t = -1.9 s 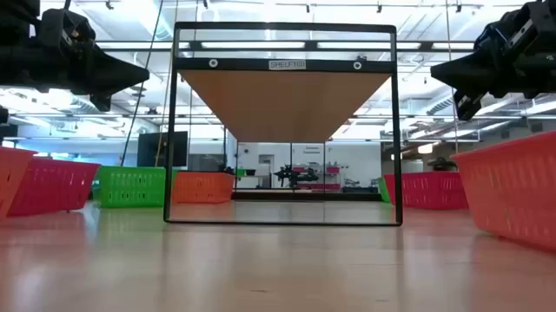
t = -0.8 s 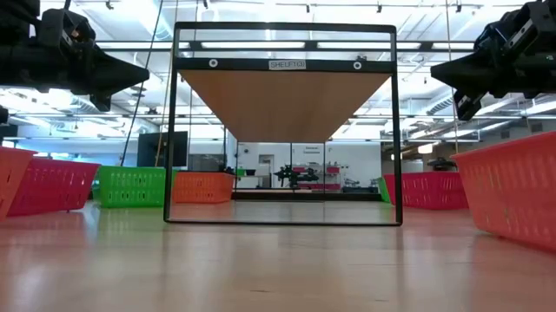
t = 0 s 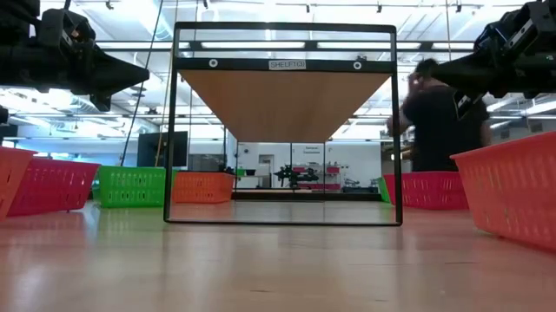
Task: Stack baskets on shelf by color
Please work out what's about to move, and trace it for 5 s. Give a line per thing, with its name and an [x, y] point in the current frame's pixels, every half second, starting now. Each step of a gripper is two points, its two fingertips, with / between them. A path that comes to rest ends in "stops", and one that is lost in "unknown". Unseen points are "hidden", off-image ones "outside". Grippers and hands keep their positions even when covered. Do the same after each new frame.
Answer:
robot's left gripper: [150, 80]/[149, 78] [150, 80]/[149, 77] [149, 45]/[148, 43] [166, 21]/[165, 18] outside outside outside outside outside outside outside
robot's right gripper: [430, 74]/[429, 75] [430, 74]/[429, 75] [430, 73]/[429, 74] [430, 73]/[429, 74] [422, 6]/[421, 8] [364, 17]/[364, 18] outside [328, 56]/[331, 59] [389, 92]/[403, 98] [411, 157]/[429, 160] [413, 182]/[432, 183]

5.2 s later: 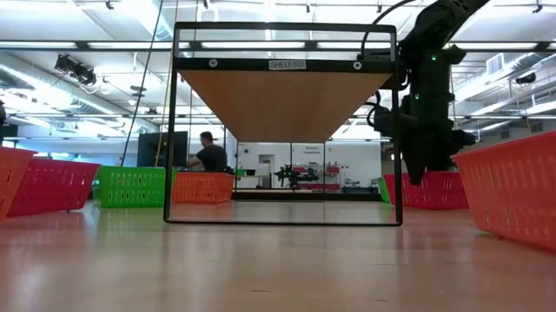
pink plastic basket: [428, 190] [425, 182] [398, 132] [323, 57] hidden hidden hidden hidden hidden hidden hidden
robot's right gripper: [417, 186]/[433, 187] [422, 184]/[424, 185] [391, 100]/[392, 100] [312, 26]/[312, 27] [268, 61]/[270, 63] [256, 50]/[266, 64] [307, 30]/[305, 39] [308, 71]/[303, 76] [308, 100]/[304, 102] [294, 98]/[294, 98] [283, 92]/[283, 93]

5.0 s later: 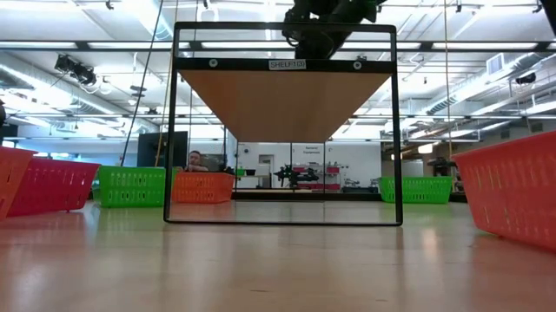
green plastic basket: [135, 186] [135, 186] [135, 186] [135, 186] [135, 186] [135, 186] [135, 186] [134, 186] [133, 186] [146, 145] [175, 80]
robot's left gripper: outside outside outside outside [156, 39]/[159, 34] [134, 88]/[136, 80] [115, 140]/[122, 129] [107, 181]/[115, 183] [115, 183]/[117, 184] [119, 152]/[119, 152] [152, 47]/[152, 47]
robot's right gripper: [283, 92]/[283, 93] [279, 104]/[280, 105] [282, 107]/[282, 108] [274, 85]/[275, 89] [291, 44]/[296, 56] [324, 32]/[332, 44] [353, 14]/[361, 26] [354, 14]/[362, 25] [353, 12]/[362, 25] [356, 13]/[363, 25] [360, 15]/[366, 26]

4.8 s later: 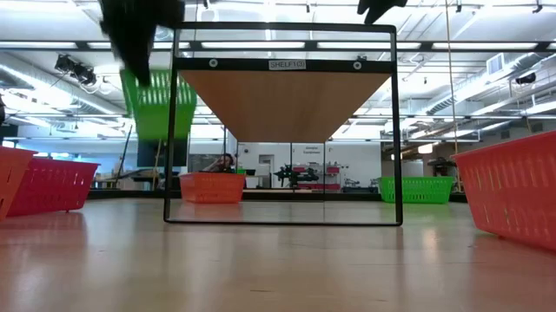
green plastic basket: [159, 104] [199, 44] [240, 24] [268, 33] [278, 25] [285, 26] [299, 33] stops
robot's left gripper: [146, 86]/[146, 86] outside [192, 32]/[191, 32] [220, 68]/[218, 68] [213, 45]/[211, 45] [220, 43]/[211, 44] [243, 38]/[228, 41] [245, 36]/[232, 40] outside outside outside
robot's right gripper: [359, 14]/[366, 26] [361, 17]/[366, 28] [359, 12]/[365, 25] outside/[364, 5] outside/[363, 9] outside outside/[360, 6] [359, 42]/[364, 56] [335, 74]/[341, 85] [305, 58]/[312, 72] [297, 72]/[303, 87]

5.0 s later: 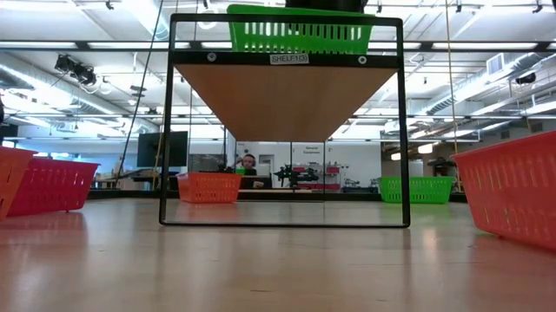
green plastic basket: [300, 37] [300, 25] stops
orange plastic basket: [520, 190] [520, 190] [520, 190] [520, 190] [520, 190] [520, 190] [521, 190] [530, 187] [545, 100] hidden [283, 31]
robot's left gripper: outside outside [208, 3]/[203, 1] [194, 17]/[191, 13] [190, 27]/[186, 20] [184, 36]/[183, 30] [181, 37]/[181, 30] [181, 37]/[181, 30] [181, 37]/[181, 30] [191, 34]/[191, 27] [183, 41]/[184, 37]
robot's right gripper: [297, 72]/[303, 87] [297, 66]/[303, 82] [348, 39]/[351, 54] outside/[429, 16] outside/[534, 61] outside outside outside outside outside [334, 11]/[335, 13]

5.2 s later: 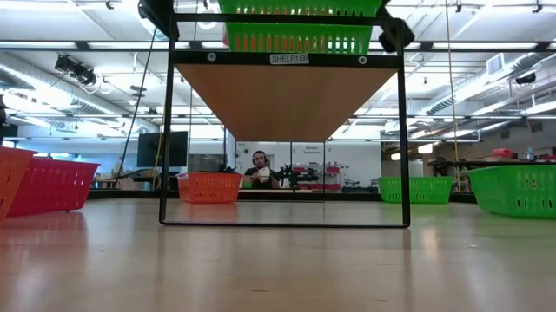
orange plastic basket: [283, 31] [289, 49] [288, 60] hidden hidden hidden hidden hidden hidden hidden hidden
robot's left gripper: [177, 44]/[178, 41] [176, 41]/[177, 38] [176, 41]/[178, 37] [173, 42]/[175, 38] [173, 42]/[174, 39] [173, 42]/[174, 39] [167, 45]/[167, 42] [145, 44]/[148, 38] [108, 76]/[117, 69] [60, 106]/[81, 100] [48, 158]/[67, 163]
robot's right gripper: [324, 39]/[326, 40] [326, 57]/[327, 58] [332, 68]/[334, 70] [326, 85]/[329, 87] [323, 82]/[327, 85] [318, 75]/[330, 83] [341, 30]/[350, 40] [380, 44]/[388, 52] [391, 52]/[398, 58] [402, 50]/[408, 56] [406, 49]/[412, 56]

